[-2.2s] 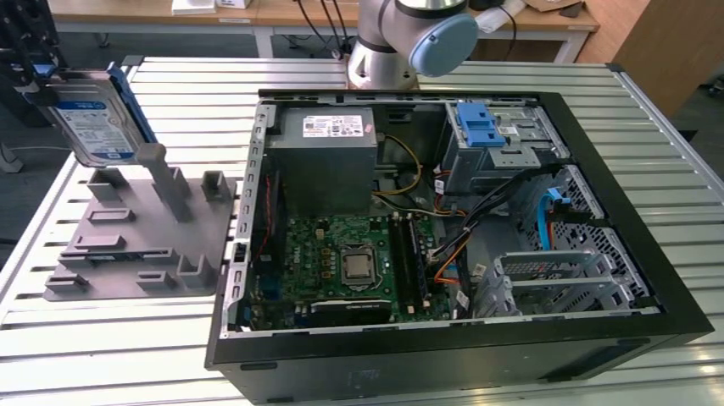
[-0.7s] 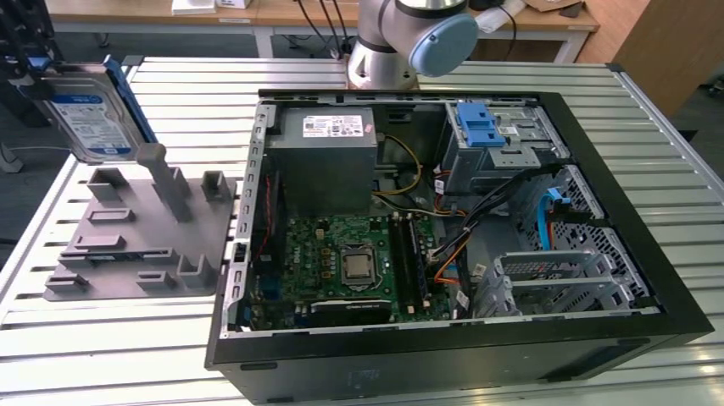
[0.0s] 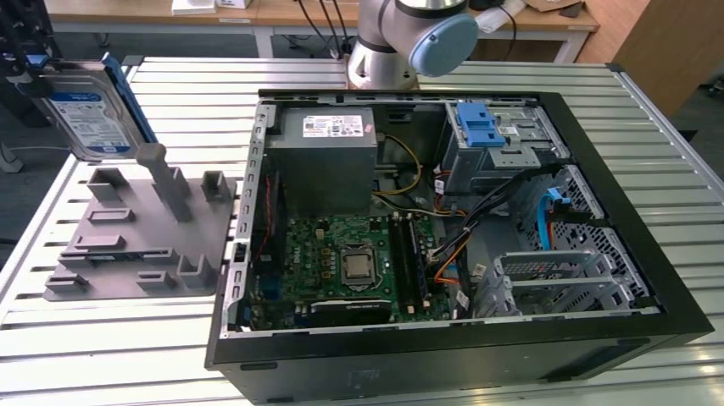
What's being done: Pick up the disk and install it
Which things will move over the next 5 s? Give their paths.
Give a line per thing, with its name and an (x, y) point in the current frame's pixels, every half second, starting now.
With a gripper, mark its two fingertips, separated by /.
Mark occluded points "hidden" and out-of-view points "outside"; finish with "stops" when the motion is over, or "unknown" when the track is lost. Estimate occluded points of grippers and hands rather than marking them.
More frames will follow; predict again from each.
hard drive in blue caddy: (95, 109) (94, 108) (94, 107) (93, 105) (92, 104) (92, 104) (92, 103) (90, 101) (89, 99) (87, 97) (86, 94)
gripper: (57, 86)/(47, 100) (56, 85)/(46, 99) (55, 83)/(45, 97) (54, 82)/(44, 96) (53, 81)/(43, 95) (53, 80)/(43, 94) (52, 80)/(42, 94) (51, 79)/(41, 92) (50, 77)/(40, 91) (49, 75)/(39, 89) (47, 72)/(36, 86)

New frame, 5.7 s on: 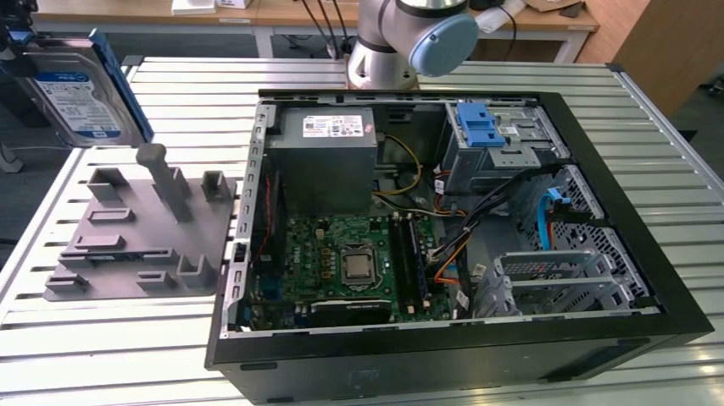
hard drive in blue caddy: (84, 90) (82, 87) (80, 83) (78, 81) (77, 78) (76, 76) (75, 74) (73, 72) (72, 69) stops
gripper: (43, 66)/(32, 80) (40, 62)/(29, 76) (38, 59)/(27, 72) (36, 56)/(24, 70) (34, 53)/(23, 67) (33, 51)/(21, 65) (31, 48)/(19, 62) (30, 46)/(17, 60) (28, 44)/(16, 58) (26, 41)/(14, 55) (25, 39)/(12, 53)

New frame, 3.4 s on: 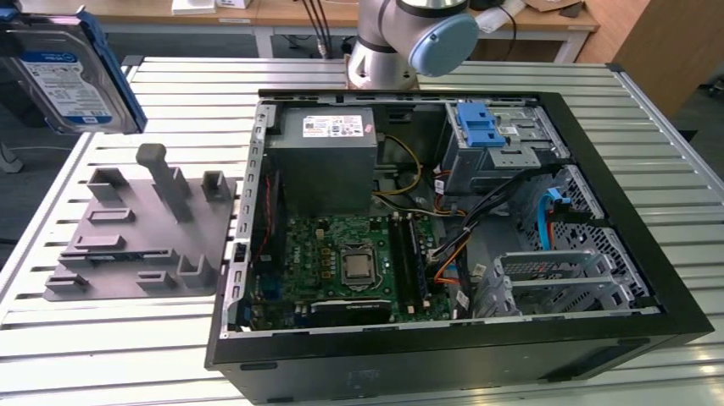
hard drive in blue caddy: (74, 72) (72, 70) (70, 68) (69, 65) (67, 63) (65, 60) (64, 57) (62, 54) (59, 50) (57, 47) (55, 43)
gripper: (30, 47)/(18, 60) (29, 45)/(16, 58) (27, 42)/(14, 56) (25, 39)/(12, 53) (23, 37)/(11, 51) (21, 34)/(8, 48) (19, 31)/(6, 44) (17, 27)/(3, 41) (14, 23)/(1, 37) (11, 20)/outside (8, 14)/outside

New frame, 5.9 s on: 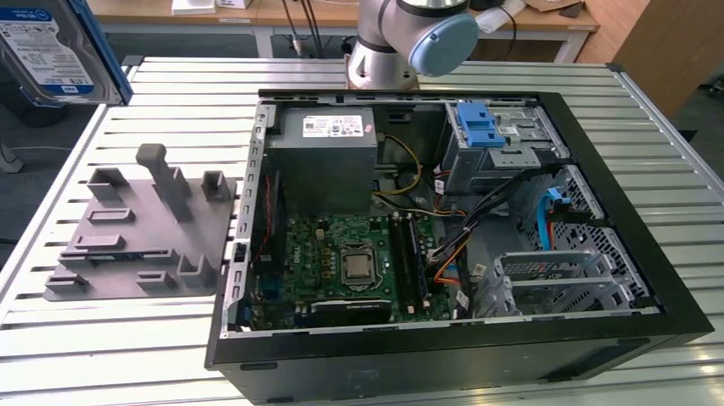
hard drive in blue caddy: (49, 34) (46, 28) (43, 23) (40, 17) (37, 11) (32, 6) (27, 1) (29, 1) (38, 1) (48, 1) (55, 1)
gripper: (1, 4)/outside outside outside outside outside outside outside outside outside outside outside

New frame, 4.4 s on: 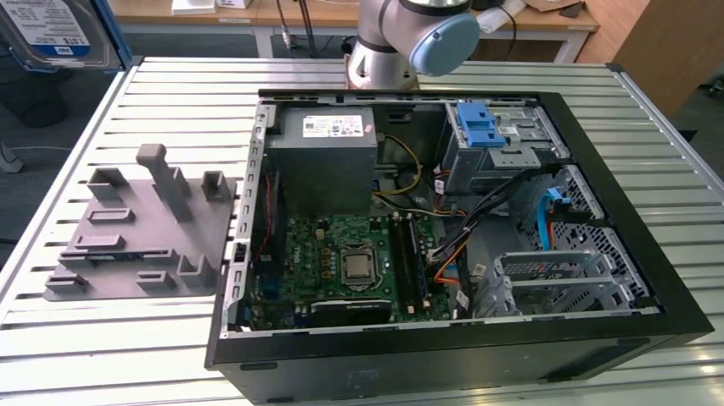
hard drive in blue caddy: (46, 1) (53, 1) (60, 1) (67, 1) (74, 1) (82, 1) (90, 1) (96, 1) (100, 1) (107, 1) (117, 1)

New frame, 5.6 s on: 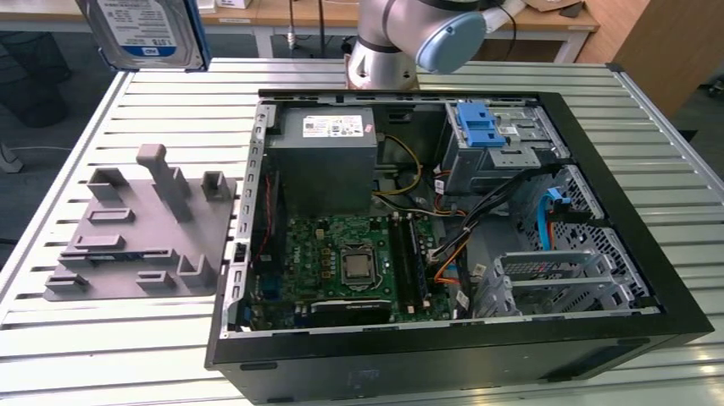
hard drive in blue caddy: (135, 1) (143, 1) (143, 3) (140, 8) (139, 14) (147, 15) (156, 16) (164, 17) (173, 18) stops

